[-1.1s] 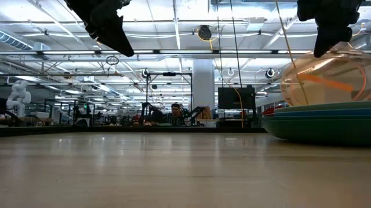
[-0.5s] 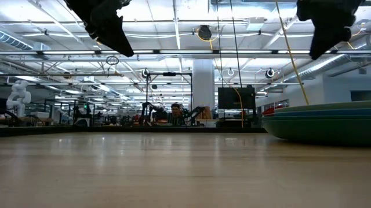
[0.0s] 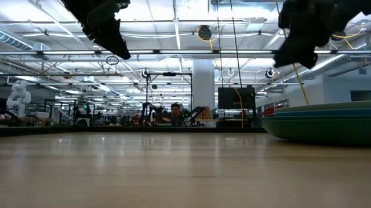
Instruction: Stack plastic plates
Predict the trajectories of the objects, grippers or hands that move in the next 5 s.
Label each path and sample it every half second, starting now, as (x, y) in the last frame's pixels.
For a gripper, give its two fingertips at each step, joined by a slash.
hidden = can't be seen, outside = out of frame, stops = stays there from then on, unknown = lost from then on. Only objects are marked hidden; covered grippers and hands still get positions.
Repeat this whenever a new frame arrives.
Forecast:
pale green plate: (344, 110) (344, 110) (324, 112) (290, 114) (283, 114) stops
blue plate: (344, 117) (344, 117) (324, 118) (290, 119) (283, 119) stops
large dark green plate: (343, 131) (343, 131) (323, 130) (289, 129) (282, 128) stops
robot's left gripper: (128, 58)/(130, 58) (129, 58)/(131, 57) (129, 58)/(131, 57) (129, 54)/(131, 55) (124, 29)/(123, 28) (102, 14)/(98, 10) (85, 24)/(82, 18) (87, 44)/(84, 38) (91, 56)/(89, 52) stops
robot's right gripper: (275, 65)/(276, 71) (366, 75)/(363, 80) outside (303, 102)/(303, 102) (229, 39)/(229, 40) (267, 42)/(267, 42) (286, 38)/(286, 38) (294, 37)/(294, 37) (297, 49)/(297, 49) stops

